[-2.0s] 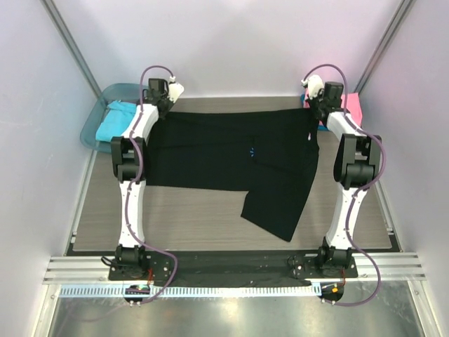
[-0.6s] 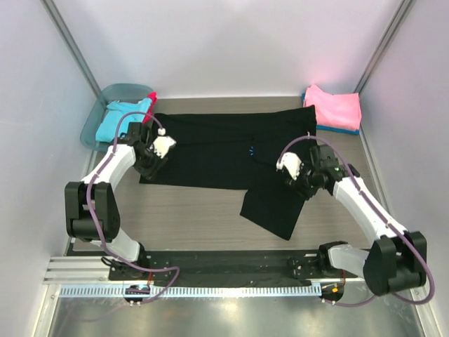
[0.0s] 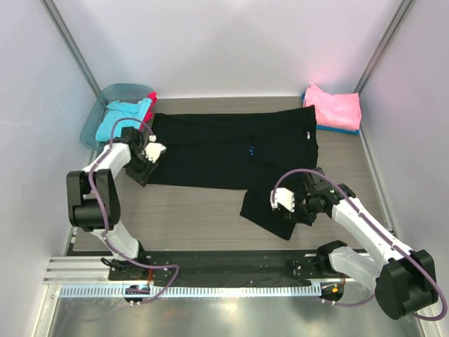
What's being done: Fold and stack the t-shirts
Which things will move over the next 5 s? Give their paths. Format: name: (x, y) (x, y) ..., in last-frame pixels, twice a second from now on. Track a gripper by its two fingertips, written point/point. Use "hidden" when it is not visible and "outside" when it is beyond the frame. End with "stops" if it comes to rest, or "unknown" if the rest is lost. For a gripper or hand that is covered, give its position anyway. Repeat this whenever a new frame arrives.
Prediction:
black t-shirt: (242, 158) (242, 158) (241, 162) (238, 167) (237, 168) (237, 168) (237, 168) (237, 168) (236, 168) (233, 166) (230, 173)
robot's left gripper: (140, 181)/(145, 185) (139, 182)/(143, 185) (140, 186)/(140, 186) (138, 207)/(138, 207) (137, 205)/(137, 205) (136, 205)/(136, 205) (135, 204)/(135, 204) (135, 205)/(135, 205) (135, 205)/(135, 205) (133, 202)/(133, 202) (131, 211)/(131, 211)
robot's right gripper: (296, 221)/(297, 211) (296, 222)/(296, 212) (296, 223)/(296, 213) (305, 234)/(303, 224) (304, 241)/(299, 231) (303, 244)/(298, 237) (302, 249)/(297, 242) (299, 248)/(296, 244) (295, 233)/(295, 233) (301, 206)/(301, 206) (312, 198)/(312, 198)

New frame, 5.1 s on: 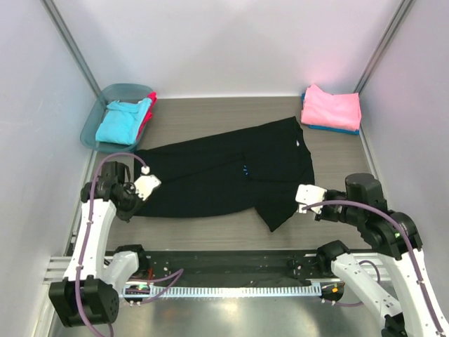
black t-shirt: (229, 176) (227, 175) (225, 171) (227, 164) (227, 164) (227, 162) (224, 164) (224, 164) (224, 164) (224, 164) (227, 173)
robot's left gripper: (131, 216)/(131, 216) (134, 217)/(134, 217) (135, 205)/(135, 205) (135, 193)/(135, 193) (134, 192)/(134, 192) (133, 191)/(133, 191) (128, 180)/(133, 182) (133, 188)/(139, 191) (138, 198)/(145, 200) (140, 200)/(146, 201) (138, 206)/(143, 208)
robot's right gripper: (312, 199)/(312, 199) (291, 174)/(291, 174) (282, 139)/(282, 139) (286, 116)/(286, 116) (283, 111)/(283, 111) (284, 105)/(284, 105) (286, 111)/(291, 106) (301, 133)/(309, 129) (307, 160)/(315, 157) (308, 168)/(311, 167) (313, 187)/(314, 187)

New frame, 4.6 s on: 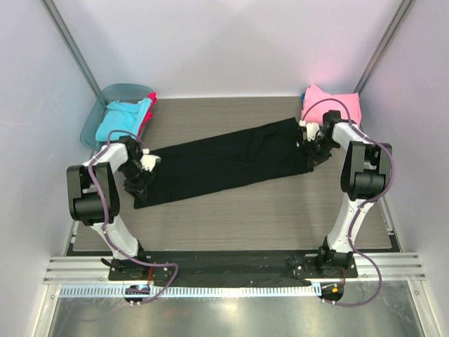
black t-shirt: (224, 164) (228, 177) stops
robot's left gripper: (140, 200)/(145, 202) (138, 206)/(143, 208) (141, 139)/(148, 144) (207, 124)/(211, 124) (240, 132)/(242, 131) (258, 145)/(259, 144) (257, 152)/(259, 151) (258, 157)/(259, 156) (259, 158)/(261, 157) (260, 160)/(262, 159) (263, 161)/(263, 160)
robot's right gripper: (309, 169)/(310, 169) (316, 194)/(316, 194) (326, 160)/(333, 156) (306, 161)/(310, 158) (288, 170)/(291, 167) stops

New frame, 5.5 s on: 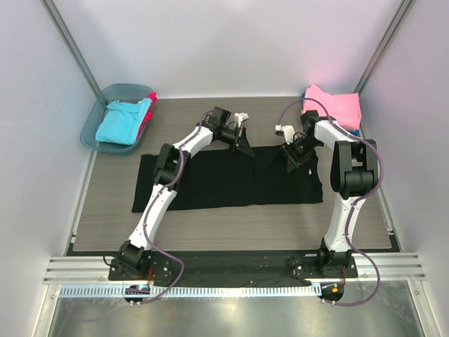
black t-shirt: (229, 177) (229, 177) (229, 176) (229, 177) (229, 177) (227, 178) (219, 182) stops
robot's left gripper: (254, 155)/(254, 155) (248, 152)/(248, 152) (242, 151)/(244, 151) (214, 139)/(218, 140) (182, 197)/(186, 199) (173, 204)/(179, 206) (157, 183)/(169, 188) (124, 186)/(136, 181) (125, 194)/(134, 187) (123, 193)/(131, 187) (131, 195)/(136, 191)
robot's right gripper: (288, 172)/(291, 170) (288, 172)/(291, 170) (288, 172)/(291, 170) (302, 157)/(306, 155) (306, 192)/(311, 188) (312, 209)/(316, 205) (322, 217)/(327, 213) (321, 203)/(326, 199) (319, 200)/(324, 196) (318, 198)/(323, 194) (316, 194)/(322, 190)

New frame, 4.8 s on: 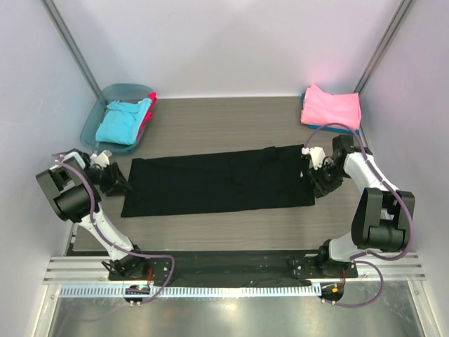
black t-shirt: (219, 182) (219, 183) (215, 186) (212, 189) (208, 188) (202, 181) (198, 177) (197, 176) (201, 177) (214, 179) (217, 178)
robot's left gripper: (128, 193)/(133, 189) (134, 198)/(134, 198) (124, 203)/(124, 203) (122, 211)/(122, 211) (121, 212)/(121, 212) (116, 211)/(122, 211) (157, 194)/(161, 199) (173, 222)/(175, 224) (185, 230)/(186, 232) (212, 236)/(213, 238) (235, 213)/(237, 218)
robot's right gripper: (317, 196)/(322, 193) (315, 190)/(321, 186) (310, 171)/(315, 168) (294, 164)/(299, 160) (289, 156)/(291, 155) (272, 127)/(272, 127) (253, 109)/(253, 109) (250, 106)/(250, 106) (250, 105)/(250, 105) (244, 102)/(244, 102) (243, 89)/(251, 85)

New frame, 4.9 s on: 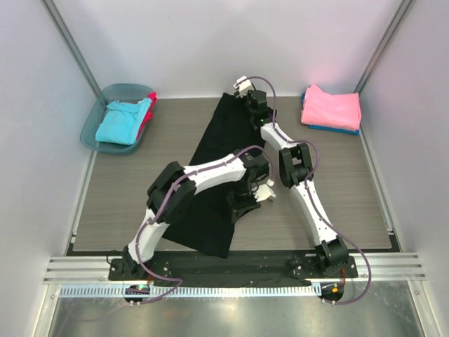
black t-shirt: (217, 178) (217, 178) (217, 178) (217, 178) (218, 177) (223, 172) (228, 171) (234, 174) stops
robot's left gripper: (232, 218)/(234, 223) (221, 171)/(227, 182) (181, 175)/(191, 175) (174, 191)/(183, 190) (177, 202)/(181, 202) (189, 212)/(191, 212) (203, 221)/(204, 222) (219, 233)/(221, 234) (202, 199)/(210, 202) (186, 234)/(197, 230) (194, 237)/(202, 233)
robot's right gripper: (241, 94)/(248, 89) (275, 57)/(288, 55) (259, 153)/(268, 155) (253, 151)/(261, 153) (260, 149)/(261, 149) (258, 138)/(259, 138) (257, 138)/(261, 138) (276, 146)/(285, 147) (273, 186)/(282, 190) (269, 220)/(277, 223) (263, 237)/(271, 240)

